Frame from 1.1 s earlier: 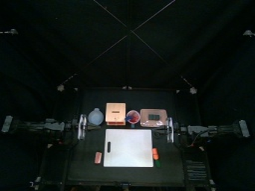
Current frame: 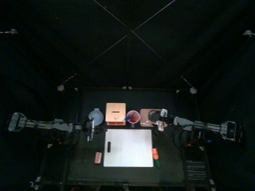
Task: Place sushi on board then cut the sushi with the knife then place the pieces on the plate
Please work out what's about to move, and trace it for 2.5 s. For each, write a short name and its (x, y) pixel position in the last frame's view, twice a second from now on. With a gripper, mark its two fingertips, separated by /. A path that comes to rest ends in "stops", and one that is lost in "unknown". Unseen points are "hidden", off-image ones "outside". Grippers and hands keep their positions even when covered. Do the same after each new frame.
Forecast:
dark green sushi roll: (154, 117) (154, 117) (154, 117) (154, 117) (154, 116) (151, 126)
robot's right gripper: (151, 124)/(153, 115) (153, 119)/(155, 111) (152, 120)/(153, 112) (152, 120)/(153, 114) (151, 119)/(154, 114) (148, 127)/(152, 124)

